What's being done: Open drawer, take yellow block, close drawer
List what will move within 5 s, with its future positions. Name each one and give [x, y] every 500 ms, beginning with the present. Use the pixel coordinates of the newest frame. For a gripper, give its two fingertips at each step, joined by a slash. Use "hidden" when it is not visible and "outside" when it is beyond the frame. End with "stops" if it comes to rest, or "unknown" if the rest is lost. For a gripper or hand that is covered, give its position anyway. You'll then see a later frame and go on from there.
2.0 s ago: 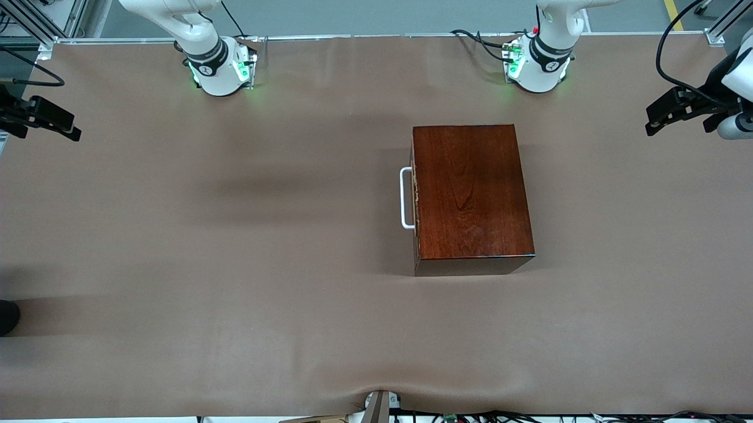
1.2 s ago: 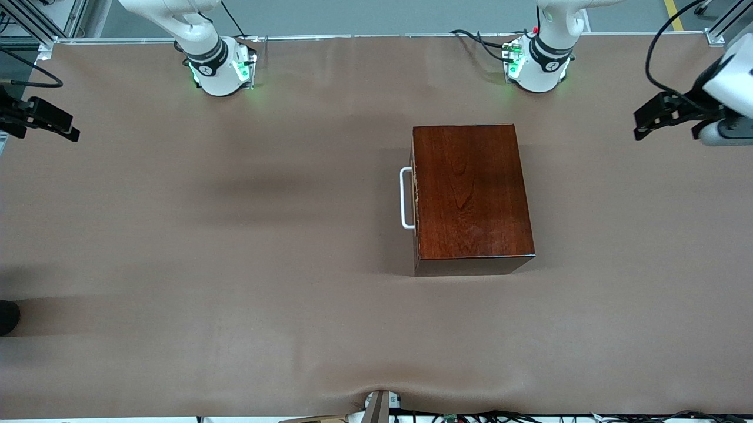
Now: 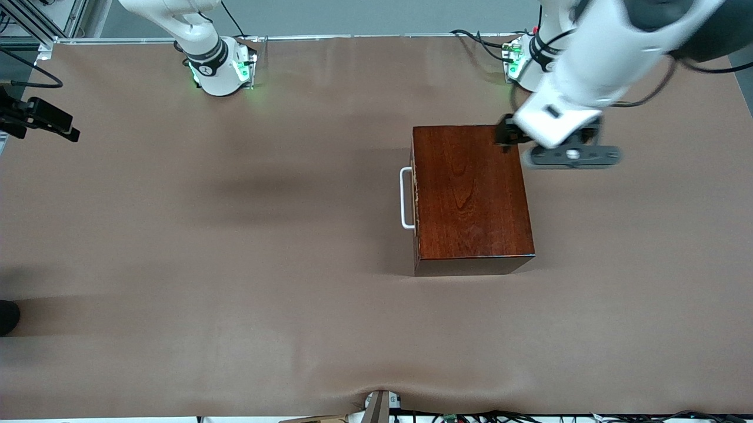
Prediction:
robot's left gripper: [507, 149]/[556, 149] [415, 156]/[459, 156] [374, 171]/[413, 169] [370, 187]/[404, 184] [377, 193]/[408, 190] [375, 192]/[406, 189] [375, 193]/[406, 188] [371, 193]/[402, 188] [373, 196]/[404, 190] [371, 199]/[401, 192] [361, 196]/[392, 191]

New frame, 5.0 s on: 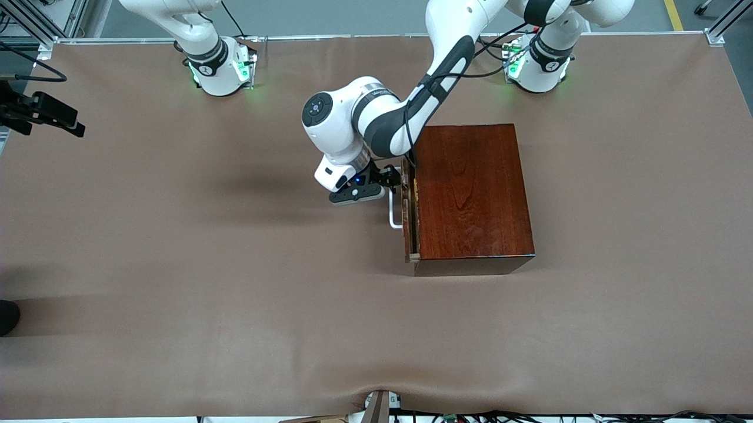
wooden drawer with white handle: [449, 197] [443, 198] [438, 199] [432, 199] [427, 199] [422, 199] stops
yellow block: hidden [418, 188] [413, 188] [408, 188] [402, 188] [397, 189] stops
robot's left gripper: [361, 197]/[392, 191] [356, 194]/[387, 188] [350, 192]/[381, 186] [342, 189]/[373, 183] [338, 189]/[370, 183] [334, 189]/[365, 183] [330, 189]/[362, 184] [325, 191]/[359, 185] [360, 192]/[403, 184] [467, 206]/[515, 198] [575, 200]/[626, 192]
robot's right gripper: [33, 130]/[82, 132] [29, 131]/[78, 133] [30, 133]/[79, 136] [32, 137]/[80, 140] [32, 137]/[80, 140] [32, 137]/[80, 140] [32, 137]/[80, 140] [32, 137]/[80, 140] [35, 150]/[84, 153] [46, 169]/[93, 174] [94, 163]/[135, 177]

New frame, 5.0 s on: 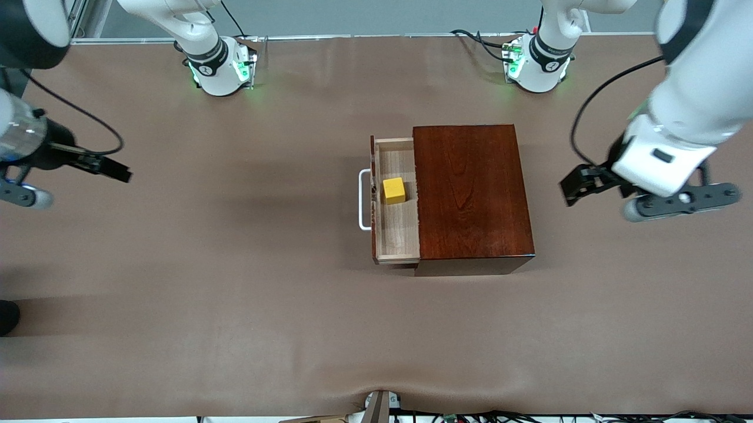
robot's left gripper: [571, 201]/[621, 193] [608, 175]/[660, 171] [622, 163]/[674, 159] [628, 158]/[680, 155] [629, 152]/[681, 148] [631, 151]/[682, 147] [626, 147]/[678, 144] stops
robot's right gripper: [88, 163]/[130, 177] [149, 157]/[182, 179] [191, 157]/[220, 185] [255, 171]/[277, 203] [309, 166]/[325, 200] [348, 168]/[358, 201] [377, 169]/[383, 202] [389, 171]/[395, 203] [391, 169]/[398, 200] [395, 176]/[399, 194] [402, 178]/[405, 197]

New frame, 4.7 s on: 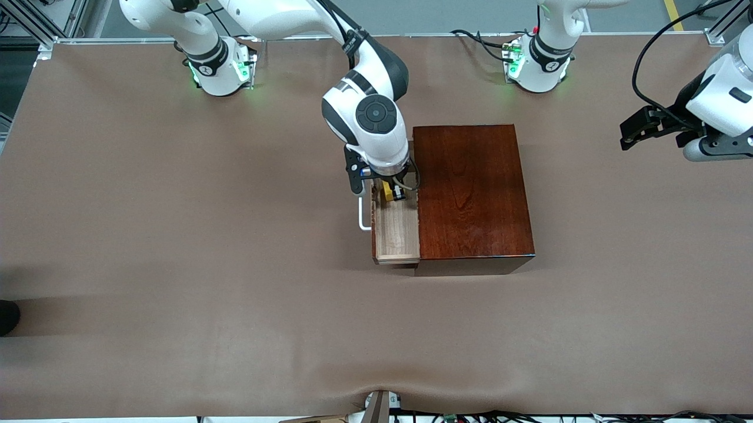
yellow block: [394, 189] [380, 192] [367, 194] [335, 198] [291, 209] [241, 223] [216, 223] [191, 222] [173, 227] [166, 232] [160, 230]
robot's left gripper: [624, 146]/[676, 143] [622, 146]/[673, 143] [606, 144]/[657, 142] [554, 147]/[603, 141] [471, 155]/[515, 144] [403, 163]/[441, 148] [346, 185]/[377, 165] [320, 196]/[344, 174] [329, 213]/[347, 188] [337, 220]/[353, 195] [342, 219]/[358, 193]
robot's right gripper: [395, 177]/[399, 195] [398, 177]/[401, 196] [381, 185]/[384, 206] [338, 187]/[343, 209] [290, 197]/[298, 219] [233, 216]/[244, 236] [197, 218]/[211, 235] [180, 213]/[196, 227] [161, 218]/[178, 227] [155, 225]/[171, 231] [151, 224]/[169, 228]

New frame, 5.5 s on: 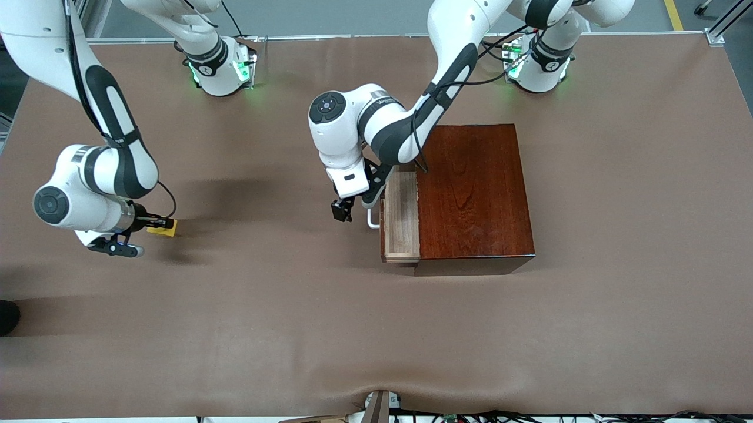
wooden drawer with white handle: [427, 199] [437, 199] [444, 198] [452, 197] [457, 197] stops
robot's left gripper: [348, 219]/[363, 193] [359, 220]/[373, 193] [366, 221]/[380, 193] [374, 223]/[387, 194] [380, 222]/[393, 193] [384, 222]/[396, 192] [385, 222]/[397, 192] [380, 219]/[394, 189] [406, 228]/[423, 195] [452, 234]/[475, 200] [502, 225]/[533, 195]
robot's right gripper: [152, 220]/[169, 223] [157, 221]/[174, 224] [146, 218]/[175, 223] [122, 215]/[154, 221] [83, 209]/[121, 214] [57, 188]/[101, 190] [26, 145]/[76, 146] [37, 151]/[84, 150] [1, 142]/[54, 139] [7, 137]/[60, 134] [10, 137]/[62, 133]

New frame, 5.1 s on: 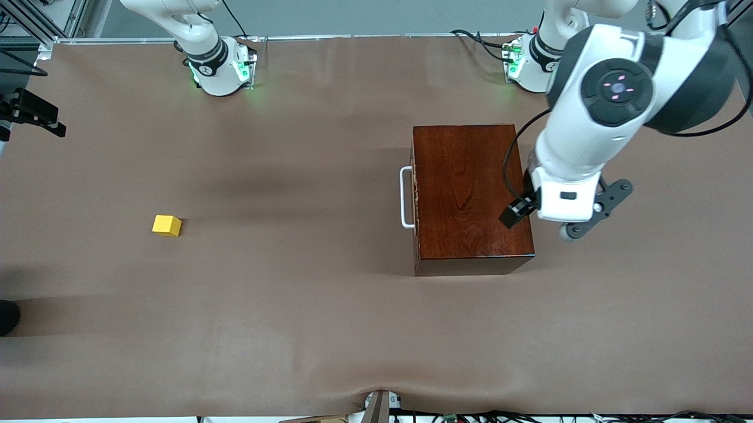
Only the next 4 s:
robot's left gripper: [511, 221]/[544, 193] [547, 203]/[587, 182] [585, 188]/[631, 177] [605, 174]/[654, 169] [613, 172]/[663, 169] [625, 166]/[676, 162] [629, 162]/[681, 160] [628, 149]/[680, 147] [631, 149]/[683, 147]

